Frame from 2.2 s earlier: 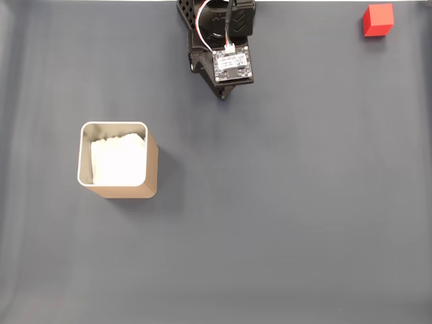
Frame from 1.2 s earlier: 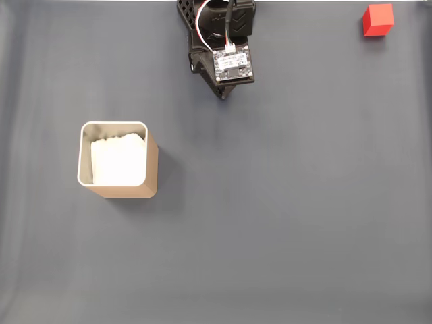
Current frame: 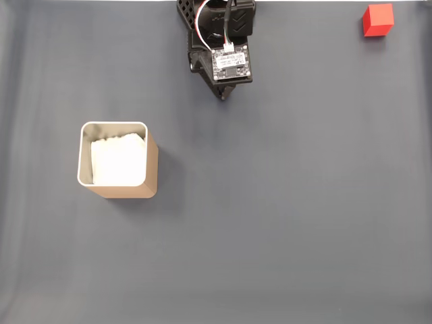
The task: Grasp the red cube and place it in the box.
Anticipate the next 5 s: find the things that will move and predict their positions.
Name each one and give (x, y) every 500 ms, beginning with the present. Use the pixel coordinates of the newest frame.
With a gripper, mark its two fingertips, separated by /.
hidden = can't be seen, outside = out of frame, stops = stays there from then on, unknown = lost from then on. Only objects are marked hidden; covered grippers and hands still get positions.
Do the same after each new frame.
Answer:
black robot gripper: (221, 99)/(224, 100) (216, 111)/(220, 112) (223, 122)/(228, 123) (251, 115)/(257, 115) (300, 85)/(306, 82) (331, 42)/(337, 37) (347, 15)/(352, 8) outside outside outside outside

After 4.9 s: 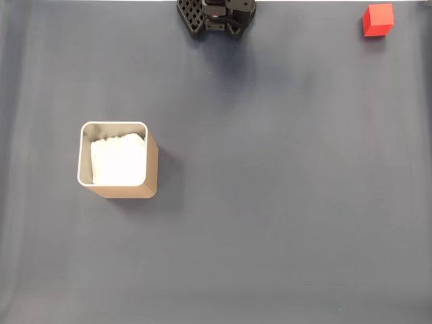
black robot gripper: outside (366, 23)/(375, 0) (362, 35)/(372, 0) (367, 37)/(376, 0) (375, 43)/(381, 0) (379, 38)/(382, 0) (373, 40)/(379, 0) (372, 48)/(378, 1) (373, 47)/(378, 1) stops

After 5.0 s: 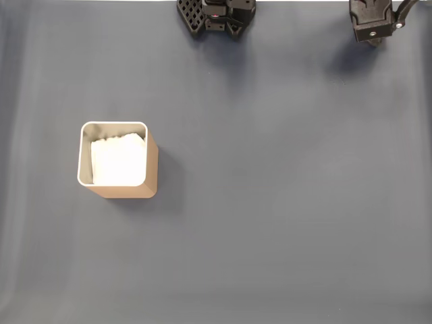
red cube: hidden hidden (371, 18) (391, 3) (393, 0) (370, 27) (328, 64) (280, 97) (233, 131) (188, 157) (143, 151)
black robot gripper: (375, 45)/(378, 1) (372, 31)/(374, 0) (371, 33)/(374, 3) (392, 19)/(396, 0) (391, 13)/(399, 0) (362, 44)/(379, 21) (315, 80)/(340, 58) (265, 109)/(295, 97) (218, 140)/(252, 138) (172, 164)/(208, 171) (127, 156)/(161, 170)

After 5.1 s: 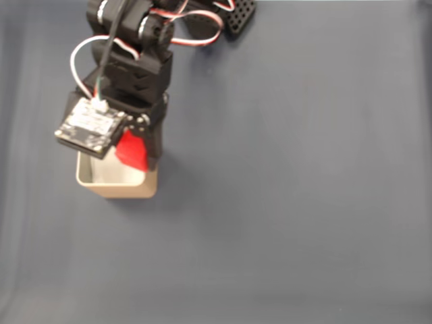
red cube: (134, 150) (114, 148) (106, 146) (105, 147) (120, 166) (124, 170) stops
black robot gripper: (117, 154)/(152, 169) (99, 149)/(132, 168) (92, 144)/(124, 166) (90, 143)/(123, 167) (91, 147)/(141, 179) (90, 148)/(143, 183) (102, 156)/(116, 165) (156, 143)/(160, 145) (209, 126)/(214, 127) (217, 119)/(222, 119) (217, 115)/(221, 116)

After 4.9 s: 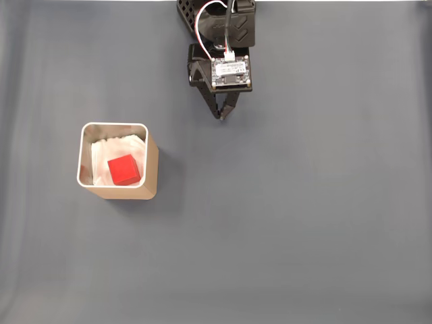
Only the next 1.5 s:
black robot gripper: (217, 118)/(221, 119) (215, 102)/(219, 103) (218, 97)/(222, 98) (221, 98)/(224, 99)

